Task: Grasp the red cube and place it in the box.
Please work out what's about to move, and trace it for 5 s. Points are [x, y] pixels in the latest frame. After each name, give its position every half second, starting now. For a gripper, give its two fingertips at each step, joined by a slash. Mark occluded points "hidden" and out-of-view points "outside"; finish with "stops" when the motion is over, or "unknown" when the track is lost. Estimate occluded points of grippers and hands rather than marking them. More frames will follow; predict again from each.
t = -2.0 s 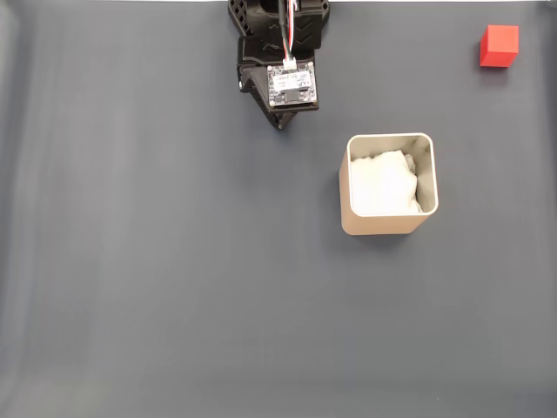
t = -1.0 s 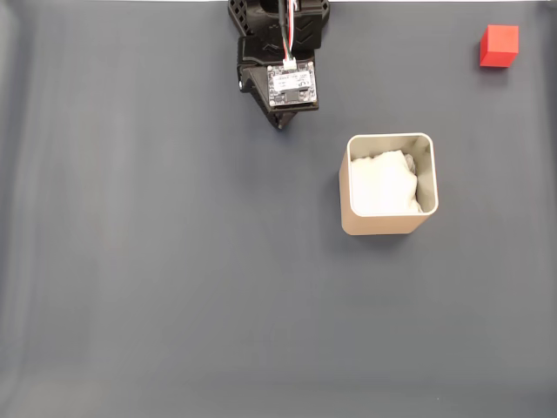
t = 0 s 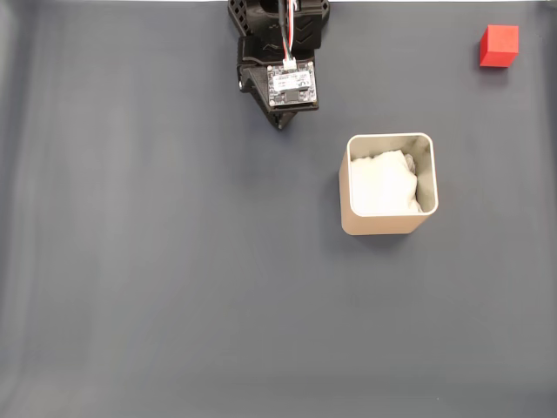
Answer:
black robot gripper: [279, 129]/[283, 128] [279, 129]/[283, 128] [279, 129]/[283, 128] [279, 136]/[284, 136] [279, 143]/[285, 145] [292, 155]/[299, 156] [346, 143]/[351, 144] [416, 84]/[421, 81] outside outside outside

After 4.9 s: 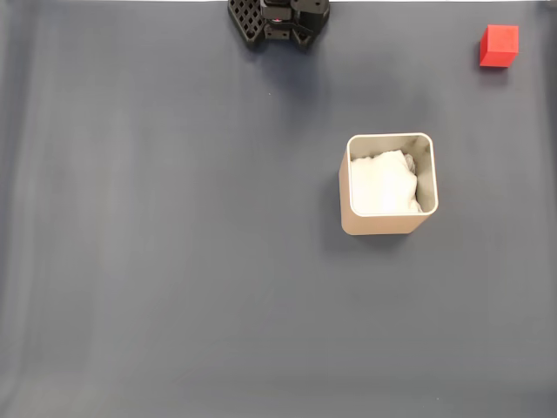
black robot gripper: outside [447, 20]/[449, 9] [450, 31]/[452, 12] [448, 20]/[450, 2] [436, 37]/[440, 10] [438, 54]/[442, 22] [453, 73]/[456, 37] [468, 87]/[469, 48] [480, 86]/[480, 47] [491, 81]/[491, 42] [498, 72]/[498, 33]

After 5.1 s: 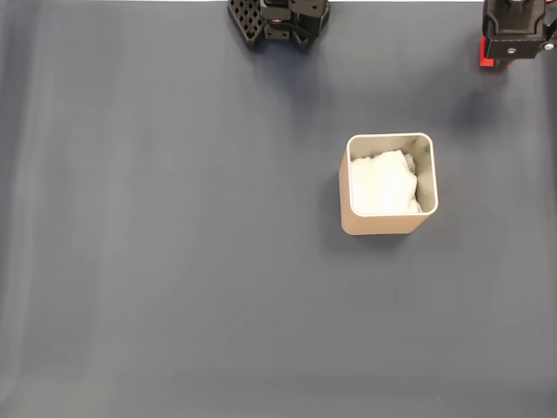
red cube: [499, 46] [499, 46] [499, 46] [499, 46] [500, 50] [507, 68] [514, 87] stops
black robot gripper: [500, 70]/[499, 30] [499, 73]/[498, 34] [500, 77]/[499, 37] [493, 69]/[493, 31] [483, 67]/[485, 29] [483, 68]/[485, 31] [483, 70]/[486, 33] [457, 79]/[463, 41] [436, 94]/[443, 55] [448, 105]/[452, 66] [468, 115]/[468, 75]

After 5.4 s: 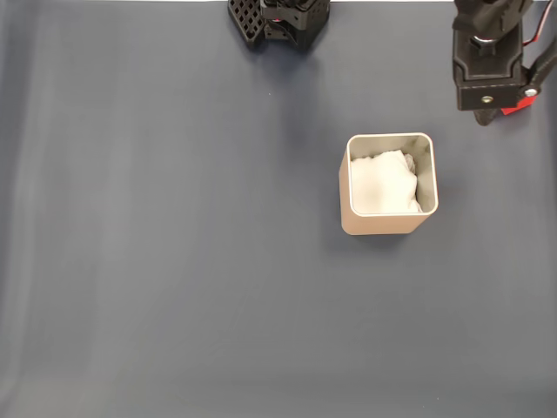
black robot gripper: [484, 124]/[481, 82] [502, 132]/[494, 89] [513, 143]/[501, 101] outside outside outside [538, 109]/[524, 71] [532, 108]/[519, 70] [518, 119]/[505, 80] [520, 122]/[506, 83] [537, 126]/[520, 86]

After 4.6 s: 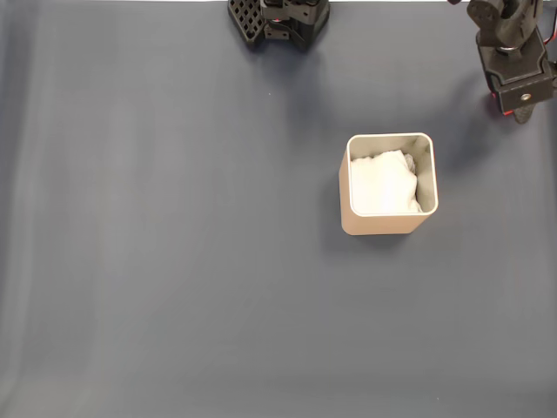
red cube: [515, 91] [515, 91] [515, 91] [515, 91] [515, 91] [515, 91] [515, 91] [515, 91] [515, 91] [516, 93] [517, 108]
black robot gripper: [521, 123]/[507, 84] [540, 126]/[523, 87] [535, 119]/[516, 81] [523, 115]/[504, 78] [523, 117]/[504, 80] [530, 117]/[511, 81] [539, 112]/[520, 75] [540, 109]/[521, 72] [535, 111]/[518, 74] [526, 112]/[510, 74] [524, 109]/[509, 72]

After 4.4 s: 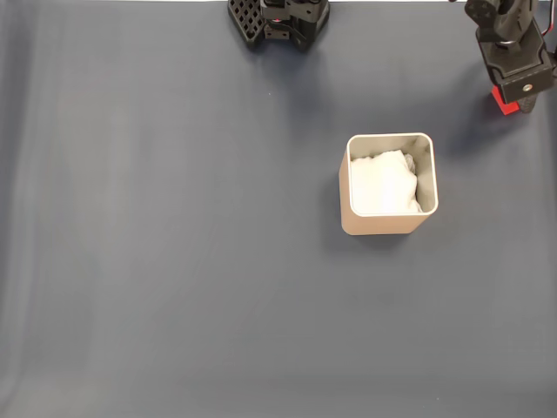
red cube: [515, 91] [517, 105] [518, 119] [519, 125] stops
black robot gripper: [527, 112]/[510, 75] [524, 110]/[509, 73] [522, 107]/[508, 71] [521, 102]/[509, 65] [530, 99]/[524, 63] [528, 114]/[534, 77] [517, 125]/[532, 89] [536, 121]/[550, 85] [530, 136]/[545, 99] [515, 144]/[533, 108] [507, 138]/[526, 103]

